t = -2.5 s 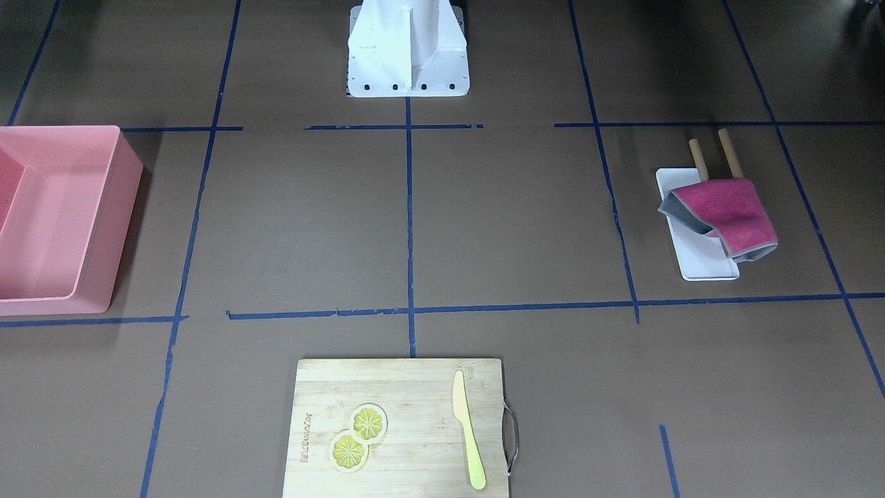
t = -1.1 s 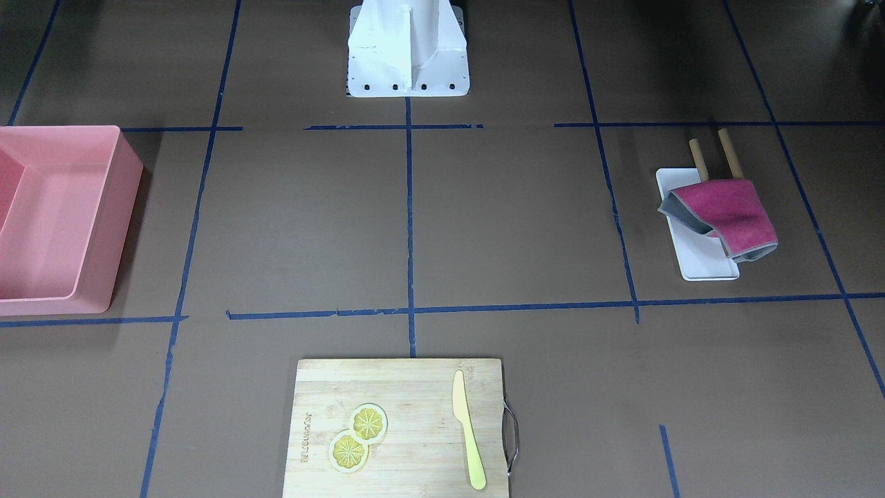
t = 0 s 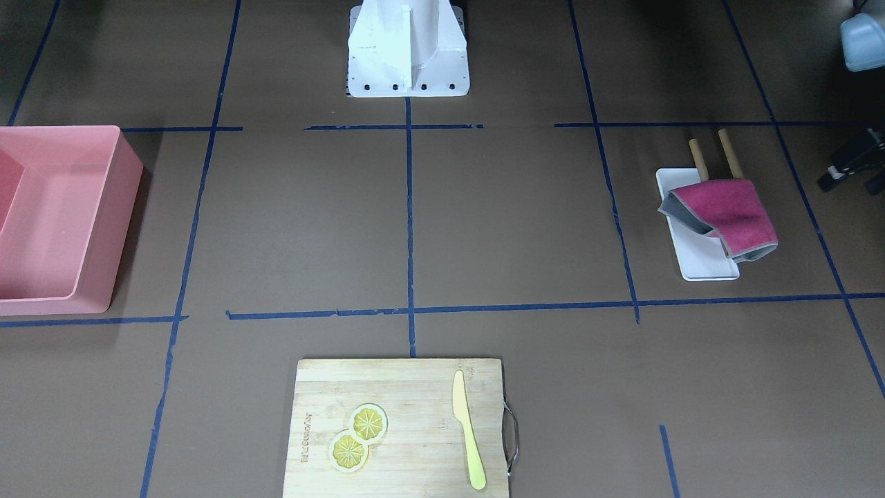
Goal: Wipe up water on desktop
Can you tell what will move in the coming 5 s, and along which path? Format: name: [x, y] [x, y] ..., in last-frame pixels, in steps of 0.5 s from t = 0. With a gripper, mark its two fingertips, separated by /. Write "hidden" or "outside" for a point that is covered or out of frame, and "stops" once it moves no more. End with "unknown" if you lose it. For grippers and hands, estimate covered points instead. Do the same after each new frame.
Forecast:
pink cloth with grey edging: [722, 217] [722, 217] [722, 217] [722, 217] [722, 217] [724, 215] [726, 214] [743, 208] [734, 205] [659, 212] [585, 220]
robot's left gripper: [871, 190]/[827, 187] [819, 208]/[777, 203] [794, 218]/[754, 214] [779, 220]/[745, 216] [764, 219]/[746, 216] [752, 211]/[741, 209] [751, 210]/[750, 210] [780, 199]/[779, 199] [788, 185]/[787, 185] [721, 193]/[720, 193] [603, 208]/[602, 209]
robot's right gripper: outside outside outside outside outside outside outside outside outside outside [88, 236]/[26, 262]

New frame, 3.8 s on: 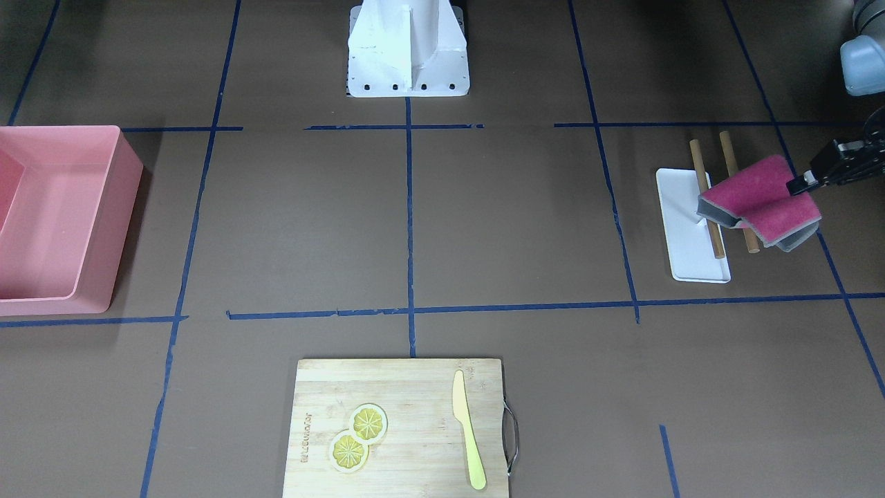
pink cloth with grey edging: [762, 202] [688, 210] [613, 217] [539, 225] [494, 218] [453, 210] [429, 195] [421, 188] stops
robot's left gripper: [790, 191]/[789, 191] [759, 187]/[758, 187] [645, 205]/[644, 206] [552, 212]/[551, 212] [504, 207]/[503, 207] [464, 199]/[463, 199] [439, 183]/[438, 183] [428, 173]/[427, 173] stops
robot's right gripper: outside outside [33, 237]/outside [217, 224]/[158, 257] [393, 162]/[344, 197] [425, 137]/[380, 173] [425, 137]/[381, 173] [425, 139]/[381, 174] [425, 141]/[385, 173] [412, 159]/[405, 164] [410, 159]/[408, 161]

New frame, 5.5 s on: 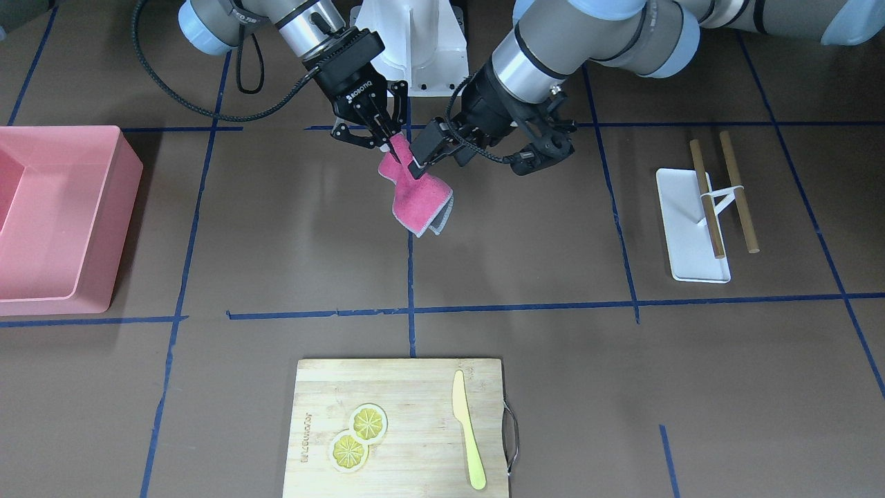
pink cloth with grey edging: [416, 190] [377, 172] [361, 177] [349, 185] [336, 193] [312, 215] [288, 236] [264, 258] [277, 244] [292, 228] [307, 213]
robot's left gripper: [455, 164]/[416, 174] [533, 183]/[484, 193] [625, 181]/[573, 185] [716, 167]/[657, 168] [773, 170]/[713, 173] [776, 165]/[716, 167] [778, 164]/[718, 165] [782, 166]/[722, 168] [789, 167]/[730, 170] stops
robot's right gripper: [405, 159]/[403, 160] [372, 141]/[369, 142] [333, 130]/[331, 131] [335, 138]/[333, 139] [322, 177]/[320, 178] [254, 243]/[252, 244] [196, 277]/[194, 278] [245, 246]/[243, 246] [313, 182]/[311, 183] [341, 144]/[340, 145] [308, 185]/[306, 186]

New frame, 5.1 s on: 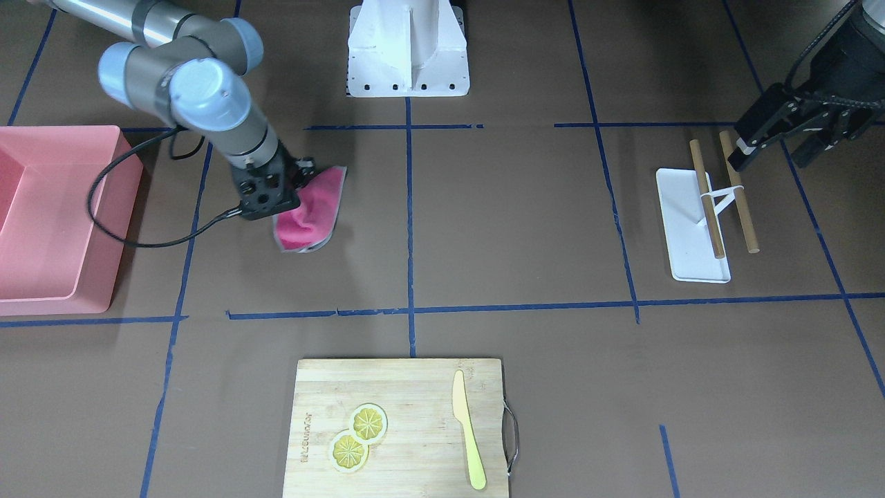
pink cloth with grey edging: [310, 210] [253, 230] [195, 248] [89, 215] [23, 198] [38, 216] [52, 235] [59, 243] stops
robot's left gripper: [794, 163]/[735, 166] [793, 161]/[735, 164] [807, 163]/[747, 164] [875, 160]/[812, 157] outside/[884, 157] outside outside outside outside outside outside
robot's right gripper: [298, 194]/[296, 195] [240, 232]/[238, 232] [175, 223]/[173, 224] [37, 170]/[33, 171] outside outside outside outside outside stops

